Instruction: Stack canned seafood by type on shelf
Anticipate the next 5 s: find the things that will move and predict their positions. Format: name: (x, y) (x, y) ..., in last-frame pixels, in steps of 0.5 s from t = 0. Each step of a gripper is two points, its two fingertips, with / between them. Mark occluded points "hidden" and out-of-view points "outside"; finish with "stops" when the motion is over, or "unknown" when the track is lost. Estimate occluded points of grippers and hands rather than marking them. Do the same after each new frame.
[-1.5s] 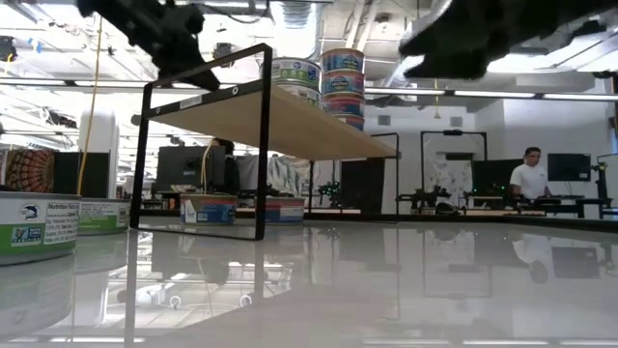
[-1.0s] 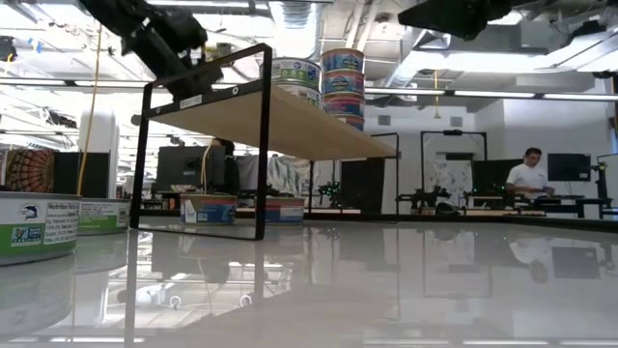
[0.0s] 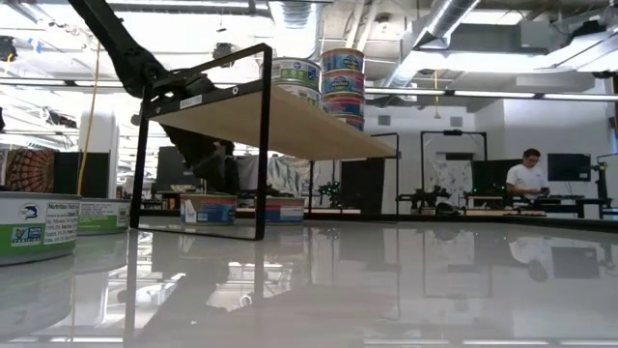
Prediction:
blue and orange seafood can: (209, 210) (209, 210) (209, 210) (209, 210) (209, 210) (209, 210) (209, 210) (201, 210) (187, 209) (180, 209) (175, 210)
robot's left gripper: (225, 184)/(225, 184) (239, 186)/(239, 186) (238, 179)/(238, 179) (237, 175)/(237, 175) (231, 189)/(231, 189) (226, 207)/(226, 207) (234, 211)/(234, 211) (247, 215)/(247, 215) (263, 217)/(263, 217) (266, 217)/(266, 217) (260, 218)/(260, 218)

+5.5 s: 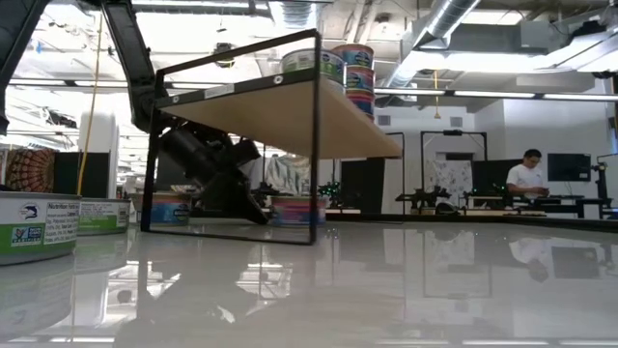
pink and blue seafood can: (297, 212) (298, 212) (298, 212) (298, 212) (298, 212) (298, 212) (296, 212) (293, 212) (285, 211) (277, 211) (275, 211)
robot's left gripper: (258, 227)/(258, 227) (263, 221)/(263, 221) (255, 208)/(255, 208) (226, 164)/(226, 164) (218, 129)/(218, 129) (213, 112)/(213, 112) (211, 119)/(211, 119) (210, 120)/(210, 120) (211, 120)/(211, 120) (210, 139)/(210, 139) (222, 167)/(222, 167)
robot's right gripper: outside outside outside (406, 116)/(420, 127) (346, 202)/(371, 202) (326, 225)/(352, 226) (347, 229)/(375, 228) (354, 226)/(384, 229) (295, 226)/(319, 226) (325, 225)/(352, 226) (341, 224)/(365, 220)

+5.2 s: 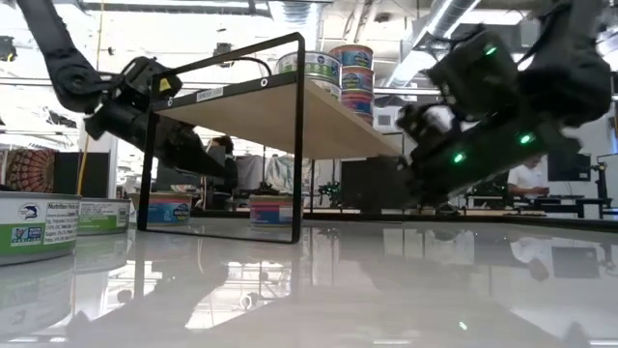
pink and blue seafood can: (275, 211) (275, 211) (275, 211) (276, 211) (251, 210) (214, 209) (214, 209) (205, 209) (197, 209) hidden hidden
robot's left gripper: (228, 174)/(228, 174) (248, 185)/(248, 185) (266, 183)/(266, 183) (253, 208)/(253, 208) (233, 201)/(233, 201) (197, 187)/(197, 187) (193, 167)/(193, 167) (218, 195)/(218, 195) (171, 206)/(171, 206) (181, 133)/(181, 133) (159, 23)/(159, 23)
robot's right gripper: (359, 203)/(382, 201) (375, 160)/(398, 162) (375, 164)/(398, 165) (375, 164)/(398, 165) (374, 163)/(398, 165) (374, 163)/(398, 165) (376, 132)/(397, 136) (380, 89)/(398, 99) (383, 85)/(400, 96) (383, 84)/(400, 96) (381, 68)/(398, 83)

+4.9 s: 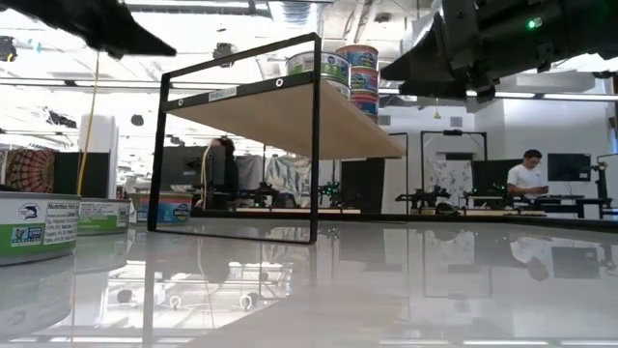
green and white tuna can: (21, 228) (21, 228) (21, 228) (24, 228) (34, 228) (42, 224) (8, 218) stops
robot's left gripper: (175, 47)/(175, 47) outside outside outside outside outside outside outside outside outside outside
robot's right gripper: (382, 75)/(398, 89) (375, 10)/(390, 33) outside/(374, 34) outside outside outside outside outside outside (18, 75)/(140, 129) outside/(107, 110)

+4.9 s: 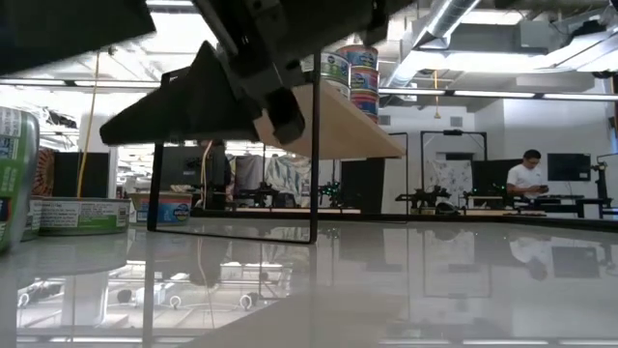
robot's left gripper: outside outside (44, 112)/outside (20, 136)/outside (56, 90)/outside (8, 108)/outside outside outside outside outside (296, 53)/(299, 34)
robot's right gripper: outside/(113, 130) (18, 13)/(170, 97) (129, 29)/(240, 101) (121, 9)/(240, 95) (122, 10)/(239, 93) (123, 14)/(236, 89) outside/(230, 83) outside outside outside/(407, 1) (399, 17)/(411, 42)

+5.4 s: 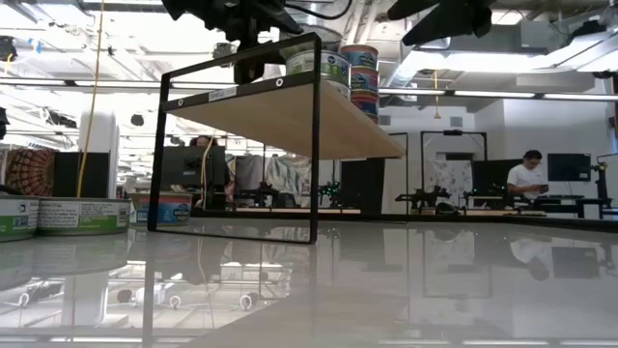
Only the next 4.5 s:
robot's left gripper: (292, 58)/(294, 31) (295, 53)/(294, 15) (280, 57)/(273, 12) (253, 53)/(242, 23) (171, 28)/outside (59, 64)/outside outside outside outside outside
robot's right gripper: (389, 17)/(403, 41) (385, 8)/(398, 35) (385, 9)/(398, 36) (385, 9)/(398, 36) (418, 14)/(427, 41) outside/(428, 14) outside/(424, 24) outside/(423, 20) stops

